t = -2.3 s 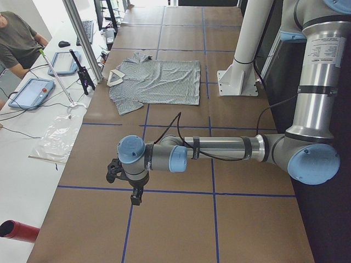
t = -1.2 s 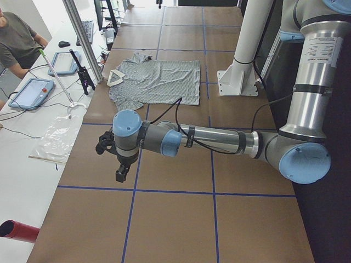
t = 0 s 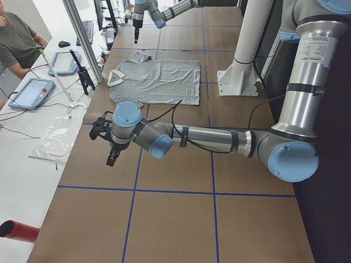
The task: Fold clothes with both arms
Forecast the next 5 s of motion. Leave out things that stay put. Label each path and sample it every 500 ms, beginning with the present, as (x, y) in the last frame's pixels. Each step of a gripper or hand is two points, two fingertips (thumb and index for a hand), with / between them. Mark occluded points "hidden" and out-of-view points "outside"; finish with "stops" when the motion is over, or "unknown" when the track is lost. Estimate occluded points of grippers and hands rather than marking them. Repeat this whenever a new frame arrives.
robot's left gripper: (112, 162)/(120, 145) (112, 162)/(120, 144) (112, 162)/(120, 144) (112, 162)/(120, 144) (112, 162)/(120, 144) (112, 161)/(120, 144) (112, 161)/(120, 144) (112, 161)/(120, 143) (111, 158)/(119, 141) (112, 154)/(120, 137) (116, 130)/(121, 114)
robot's right gripper: (137, 45)/(137, 40) (138, 53)/(137, 48) (138, 55)/(137, 51) (138, 56)/(138, 52) (137, 55)/(137, 54) (136, 54)/(136, 54) (137, 58)/(137, 58) (132, 67)/(132, 67) (131, 69)/(131, 65) (130, 66)/(130, 60) (133, 49)/(134, 44)

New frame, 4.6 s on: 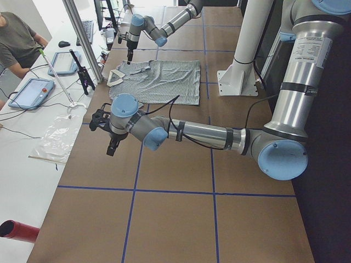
hand on the left: (29, 69)/(31, 71) (29, 69)/(31, 71) (29, 69)/(31, 71) (29, 69)/(31, 71) (29, 69)/(31, 71) (28, 68)/(31, 70) (39, 60)/(43, 62) (59, 44)/(65, 46) (64, 41)/(70, 43) stops
robot's left gripper: (112, 151)/(120, 134) (117, 123)/(121, 108) (121, 109)/(122, 97) (121, 112)/(121, 101) (120, 117)/(121, 107) (121, 117)/(122, 108) (122, 117)/(123, 108) (122, 117)/(123, 109) (122, 112)/(122, 111) (122, 101)/(122, 101) (133, 90)/(133, 89)
robot's right gripper: (129, 64)/(129, 57) (136, 45)/(137, 39) (144, 35)/(144, 30) stops

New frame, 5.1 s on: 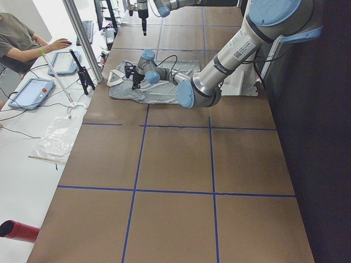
hand on the left: (65, 41)/(71, 43) (65, 41)/(72, 43) (65, 41)/(72, 43) (65, 42)/(71, 43) (64, 41)/(70, 43) (63, 40)/(69, 42) stops
robot's left gripper: (134, 89)/(133, 89) (134, 85)/(134, 85) (132, 85)/(131, 80) (139, 83)/(138, 72) (154, 88)/(155, 77) (160, 90)/(162, 78) stops
robot's right gripper: (146, 36)/(146, 32) (146, 37)/(146, 32) (146, 37)/(146, 32) (149, 36)/(149, 32) (167, 40)/(168, 36) (188, 52)/(190, 47) (198, 61)/(199, 56) (198, 65)/(199, 59) (197, 65)/(198, 59) (197, 65)/(198, 60) (198, 63)/(198, 63)

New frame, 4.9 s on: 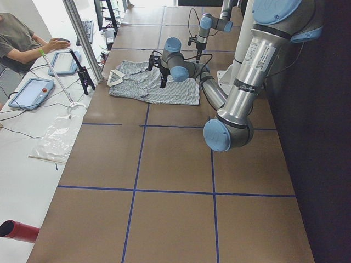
robot's left gripper: (162, 88)/(163, 76) (164, 88)/(165, 76) (183, 97)/(181, 86) (198, 101)/(194, 91) (197, 106)/(193, 97) (197, 108)/(193, 99) (198, 109)/(194, 101) (198, 108)/(195, 101) (198, 106)/(195, 101) (196, 102)/(196, 101) (198, 90)/(198, 90)
robot's right gripper: (198, 64)/(198, 63) (196, 62)/(196, 61) (195, 59)/(195, 59) (194, 59)/(194, 59) (194, 59)/(194, 59) (194, 58)/(194, 58) (194, 58)/(194, 58) (194, 58)/(194, 58) (193, 58)/(194, 58) (193, 58)/(193, 58) (195, 55)/(195, 55)

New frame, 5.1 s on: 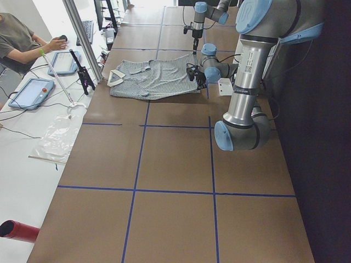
striped polo shirt: (156, 79) (163, 79) (171, 78) (170, 79) (164, 81) (161, 82) (159, 82) stops
hand on the left: (59, 38)/(66, 41) (60, 39)/(67, 41) (61, 39)/(68, 41) (60, 39)/(67, 41) (59, 38)/(65, 43) (58, 38)/(65, 43) (60, 39)/(67, 42) (61, 40)/(68, 41) (62, 40)/(68, 41) (57, 43)/(63, 45) (45, 53)/(50, 55)
robot's left gripper: (199, 89)/(198, 89) (210, 78)/(209, 78) (221, 74)/(220, 74) (202, 79)/(202, 79) (177, 84)/(177, 84) (158, 93)/(158, 92) (147, 96)/(147, 96) (143, 96)/(143, 96) (140, 98)/(140, 98) (140, 95)/(140, 95) (141, 95)/(139, 88)
robot's right gripper: (195, 55)/(195, 55) (205, 46)/(205, 46) (207, 43)/(207, 43) (189, 43)/(189, 43) (171, 47)/(171, 47) (156, 49)/(156, 49) (148, 53)/(148, 53) (145, 54)/(145, 54) stops

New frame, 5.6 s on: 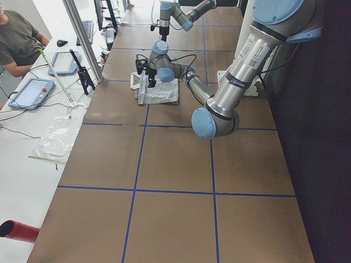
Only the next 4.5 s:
striped polo shirt: (157, 83) (157, 83) (157, 83) (158, 82) (165, 80) (174, 77) (187, 72) (190, 71) (188, 71) (186, 71)
hand on the left: (30, 66)/(33, 68) (30, 68)/(32, 70) (29, 69)/(31, 72) (28, 71)/(30, 73) (26, 72)/(29, 75) (24, 74)/(27, 77) (22, 77)/(25, 80) (21, 79)/(24, 81) stops
hand on the right: (44, 47)/(47, 48) (43, 48)/(45, 49) (42, 49)/(44, 50) (41, 51)/(43, 52) (40, 53)/(42, 54) (38, 56)/(40, 57) (35, 60)/(37, 61) (33, 63)/(35, 64) stops
robot's left gripper: (149, 87)/(147, 75) (153, 84)/(150, 72) (153, 83)/(150, 71) (153, 83)/(150, 71) (153, 83)/(150, 71) (153, 83)/(151, 71) (155, 82)/(153, 70) (181, 90)/(175, 81) (198, 92)/(191, 85) (197, 94)/(191, 87)
robot's right gripper: (164, 53)/(165, 49) (176, 60)/(178, 55) (175, 64)/(177, 60) (175, 64)/(176, 62) (180, 61)/(180, 61) (206, 57)/(206, 57) (222, 58)/(222, 57) (201, 50)/(202, 48) (193, 49)/(194, 47) (192, 50)/(193, 47)

